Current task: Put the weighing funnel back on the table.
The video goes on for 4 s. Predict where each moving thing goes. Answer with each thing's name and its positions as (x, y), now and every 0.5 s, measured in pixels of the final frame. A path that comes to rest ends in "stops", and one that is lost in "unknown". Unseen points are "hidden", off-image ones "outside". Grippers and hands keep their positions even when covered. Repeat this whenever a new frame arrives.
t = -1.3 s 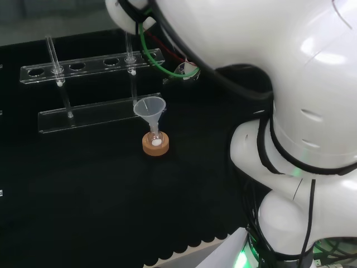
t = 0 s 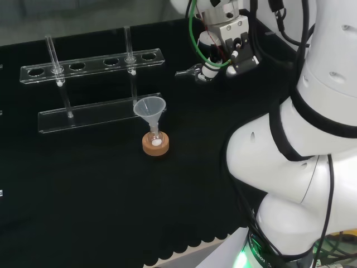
glass weighing funnel: (198, 73) (199, 79) (200, 85) (203, 92) (203, 97) (202, 101) (200, 102) stops
robot's hand: (205, 73) (206, 75) (207, 86) (210, 94) (210, 99) (209, 102) (208, 103) (208, 104) (201, 101)

